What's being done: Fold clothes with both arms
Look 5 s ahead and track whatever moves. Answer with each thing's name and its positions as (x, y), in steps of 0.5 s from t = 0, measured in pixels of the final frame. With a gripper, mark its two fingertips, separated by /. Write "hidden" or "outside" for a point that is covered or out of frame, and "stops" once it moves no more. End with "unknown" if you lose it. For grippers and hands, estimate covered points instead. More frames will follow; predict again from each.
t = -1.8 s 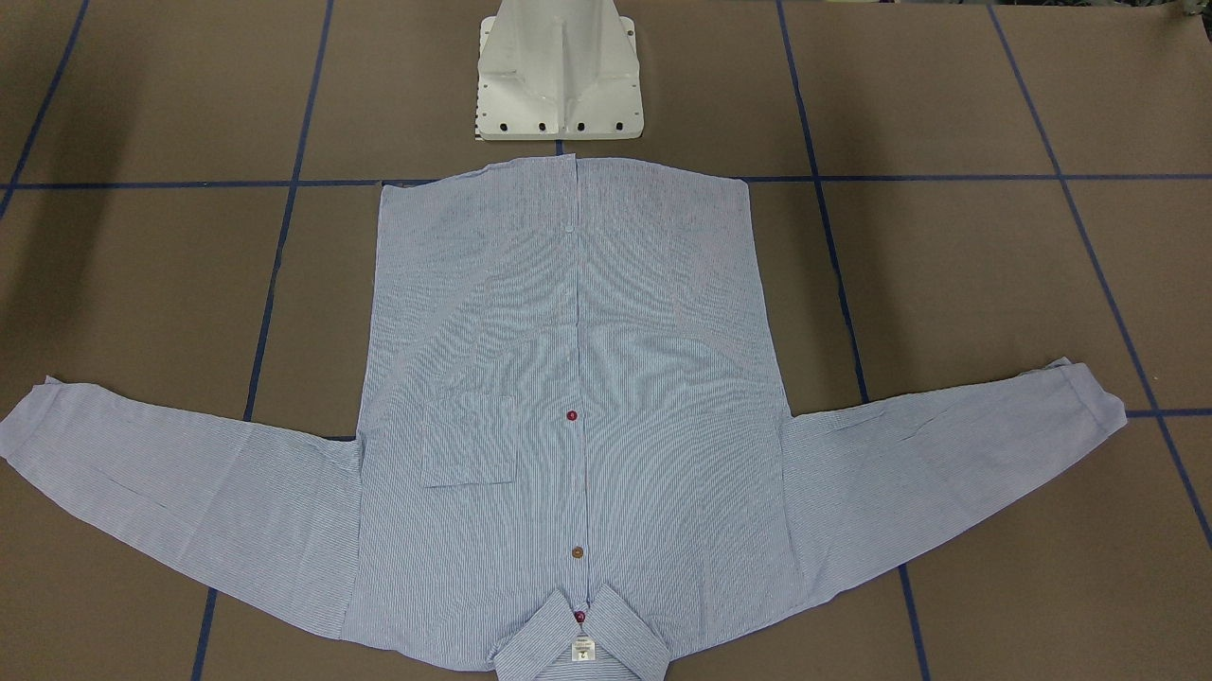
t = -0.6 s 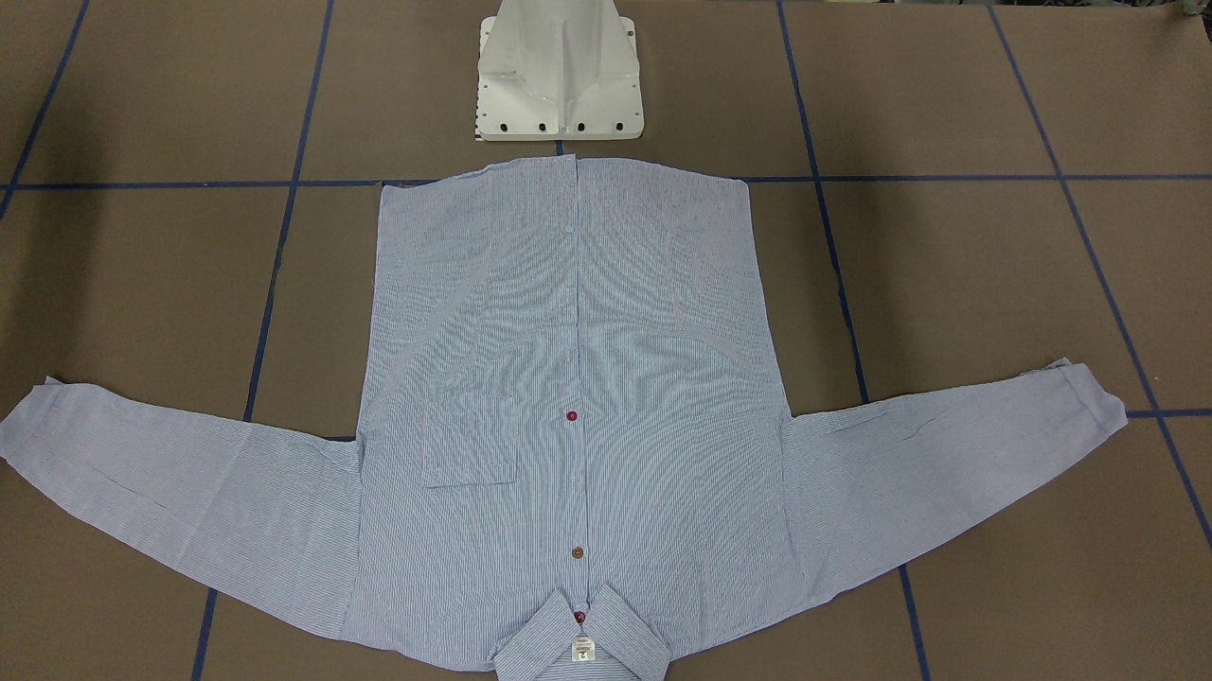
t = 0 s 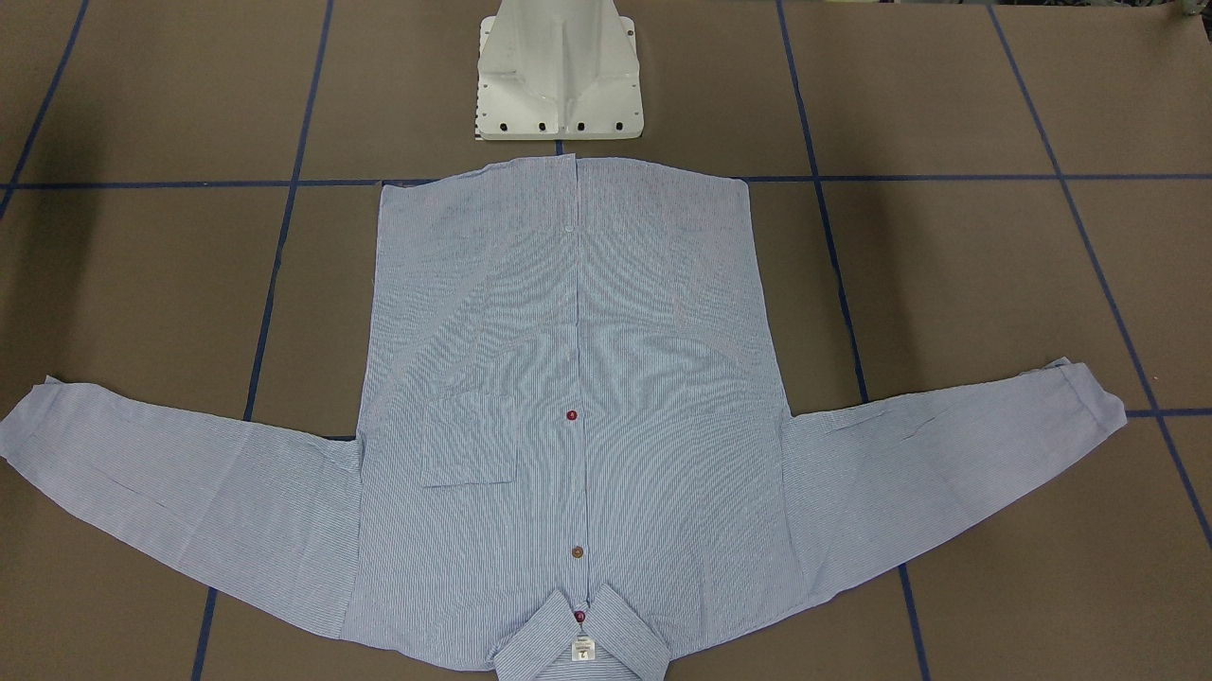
light blue striped shirt: (572, 437) (572, 437) (572, 437) (572, 437) (572, 437) (572, 437) (572, 438) (572, 439) (593, 439) (616, 436) (635, 430)
robot's right gripper: outside (17, 362)/outside (55, 382)/outside (60, 388)/(15, 390) (59, 391)/(16, 392) (65, 391)/(26, 392) (52, 391)/(47, 391) (59, 387)/(59, 387) (162, 427)/(162, 427) (395, 447)/(395, 447) (590, 421)/(590, 421)

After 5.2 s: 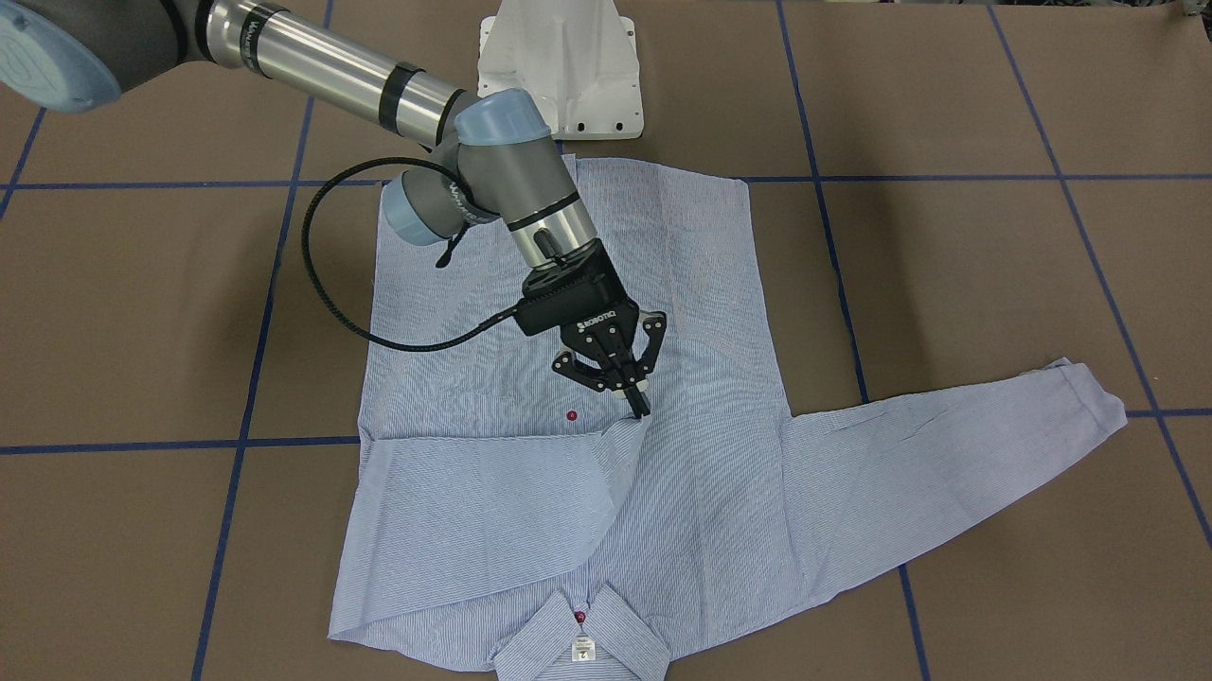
robot's left gripper: outside outside outside outside outside outside outside/(1175, 337) (1182, 360)/(1124, 352) (1104, 374)/(1067, 370) (1084, 380)/(1047, 377) (1087, 374)/(1050, 371)
robot's right gripper: (645, 414)/(644, 414) (664, 402)/(663, 403) (668, 384)/(664, 384) (715, 379)/(663, 383) (678, 409)/(600, 414) (507, 414)/(420, 428) (262, 381)/(165, 413) (121, 359)/(21, 397) (107, 349)/(6, 387) stops

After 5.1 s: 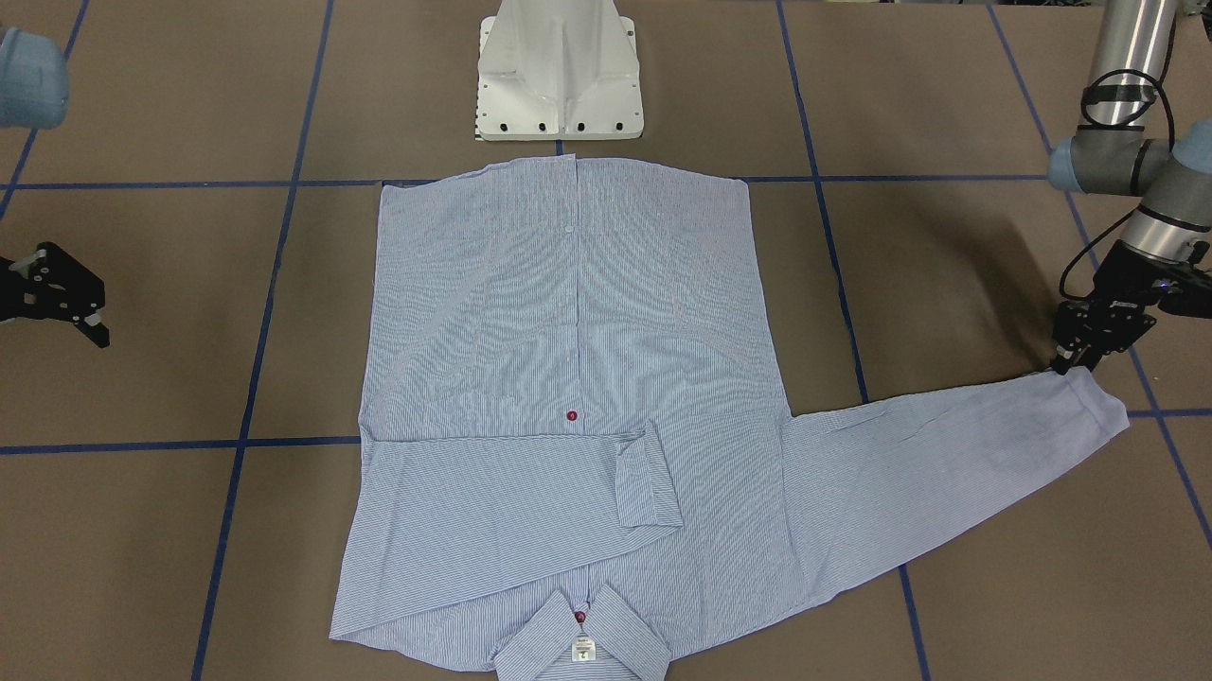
light blue striped shirt: (644, 428) (639, 428) (634, 428) (629, 428) (613, 425) (596, 423) (579, 420) stops
robot's left gripper: (1084, 374)/(1052, 371) (1068, 361)/(1067, 361) (1036, 354)/(1035, 353) (938, 377)/(936, 376) (733, 408)/(731, 407) (583, 399)/(581, 398) (521, 379)/(520, 379) (502, 357)/(496, 353) (525, 342)/(472, 320) (624, 278)/(559, 250) (717, 240)/(655, 218)
robot's right gripper: (105, 342)/(3, 380) (105, 342)/(4, 379) (106, 342)/(4, 379) (105, 343)/(4, 379) (105, 343)/(3, 379) (105, 344)/(3, 380) (104, 344)/(2, 379) (103, 344)/(2, 379) (115, 336)/(14, 368) (275, 271)/(189, 285) (381, 191)/(310, 195)

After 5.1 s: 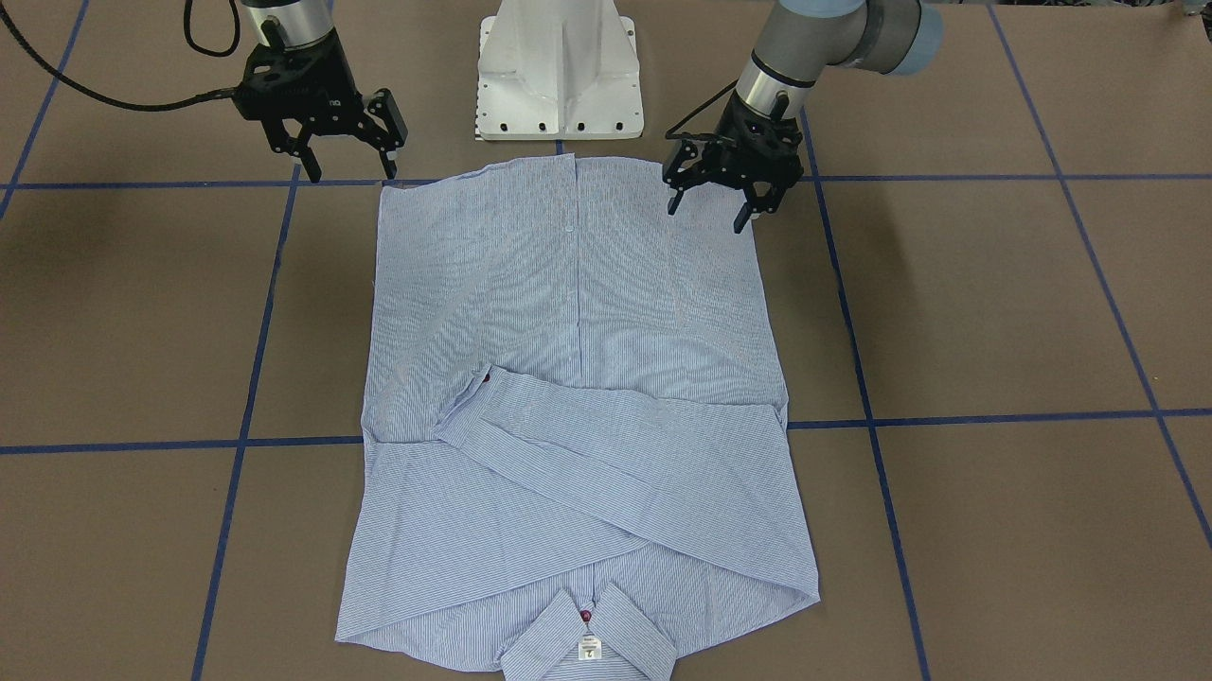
robot's left gripper: (732, 232)/(671, 214) (768, 209)/(712, 200) (768, 196)/(715, 190) (751, 191)/(724, 189) (747, 190)/(726, 188) (741, 188)/(731, 187) (737, 188)/(737, 188) (733, 186)/(733, 186) (728, 179)/(727, 179) stops
robot's right gripper: (390, 179)/(320, 183) (400, 163)/(334, 167) (400, 162)/(334, 166) (401, 161)/(335, 166) (401, 161)/(335, 165) (401, 161)/(336, 165) (400, 168)/(335, 171) (403, 180)/(344, 180) (394, 191)/(367, 190) stops

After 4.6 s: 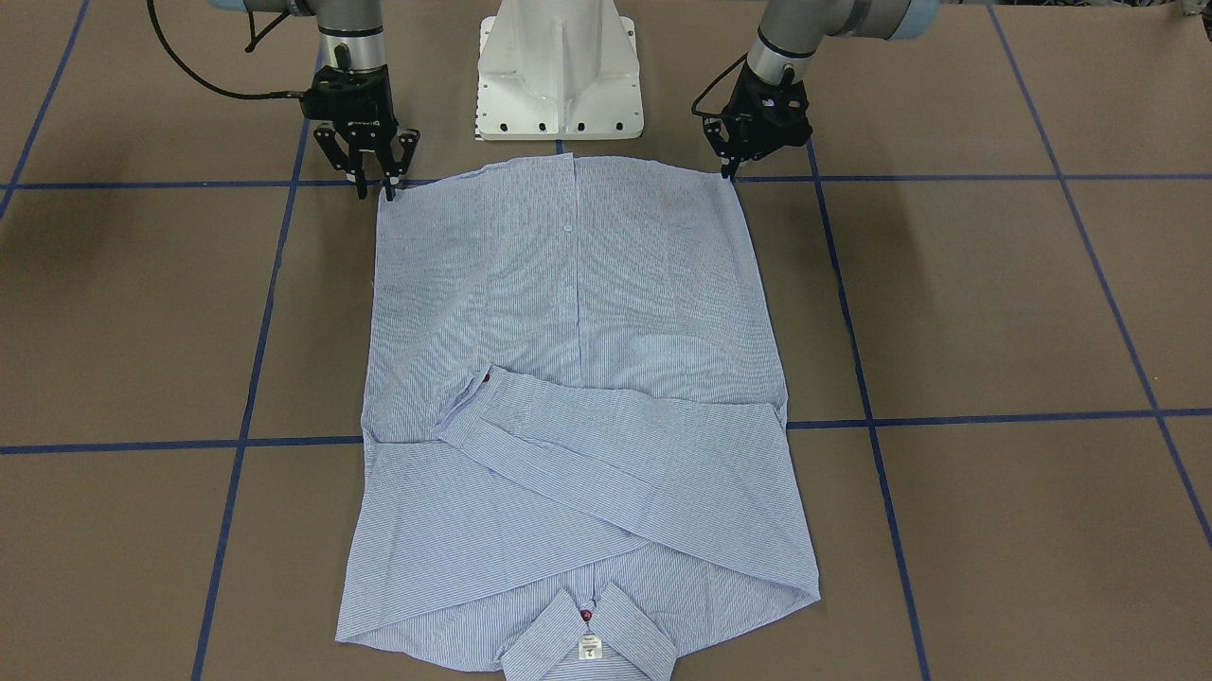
light blue striped shirt: (578, 420) (578, 420) (578, 420) (578, 420) (578, 420) (575, 377) (571, 302) (575, 295) (582, 324) (583, 356) (584, 387)
robot's left gripper: (726, 177)/(726, 177) (725, 177)/(725, 176) (725, 176)/(724, 176) (723, 172)/(723, 172) (720, 168)/(720, 168) (711, 106)/(711, 106) (731, 7)/(730, 7) (749, 97)/(748, 97) (799, 201)/(798, 201) (792, 299)/(791, 299) (796, 381)/(795, 381)
robot's right gripper: (391, 201)/(365, 199) (393, 198)/(371, 197) (392, 196)/(376, 195) (386, 199)/(380, 198) (386, 191)/(385, 191) (365, 123)/(364, 123) (350, 51)/(349, 51) (357, 92)/(356, 92) (363, 197)/(362, 197) (352, 307)/(352, 307) (382, 424)/(382, 424)

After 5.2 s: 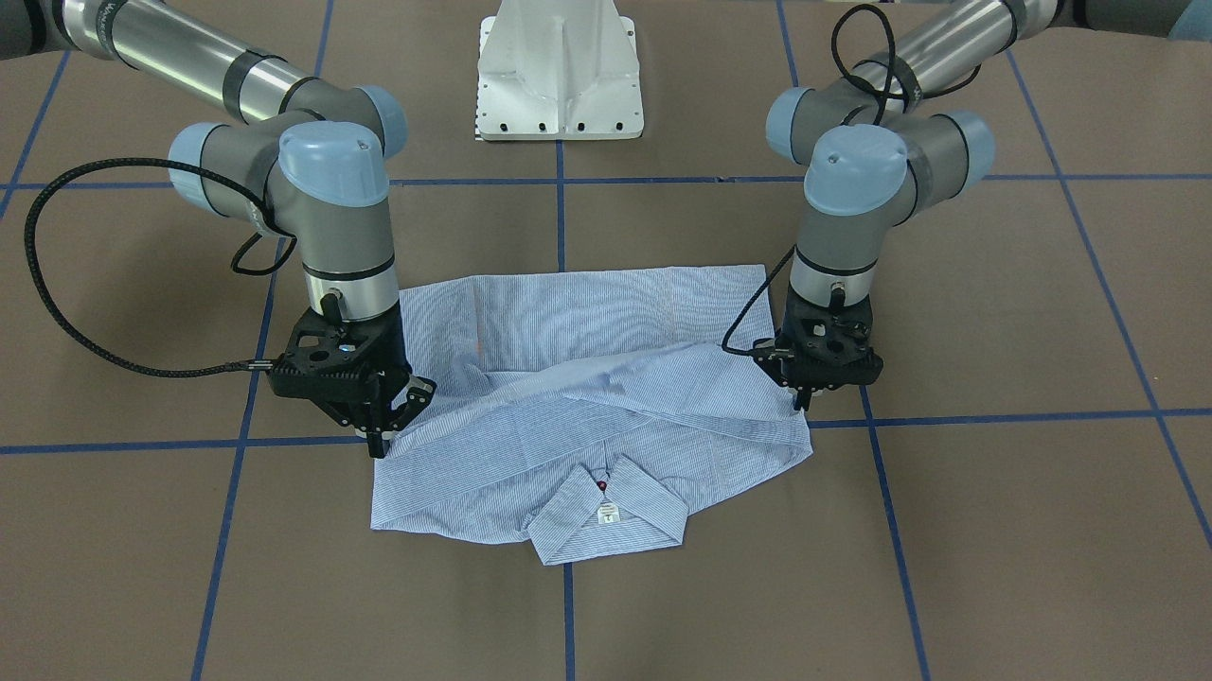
light blue striped shirt: (585, 403) (584, 403) (583, 403) (582, 404) (581, 405) (581, 405) (585, 404) (601, 402) (617, 399) (640, 403) (697, 437)
robot's left gripper: (799, 405)/(799, 405) (803, 417)/(803, 417) (816, 426)/(815, 426) (834, 430)/(810, 426) (863, 372)/(789, 356) (820, 317)/(757, 304) (785, 293)/(729, 282) (757, 284)/(727, 278) (752, 273)/(751, 273) (835, 308)/(834, 308) (935, 468)/(934, 468)
robot's right gripper: (381, 453)/(381, 453) (374, 470)/(373, 470) (376, 483)/(375, 483) (393, 498)/(359, 497) (409, 472)/(329, 474) (406, 466)/(324, 468) (409, 464)/(327, 466) (412, 462)/(330, 464) (418, 458)/(337, 461) (423, 456)/(343, 458) (433, 449)/(353, 453)

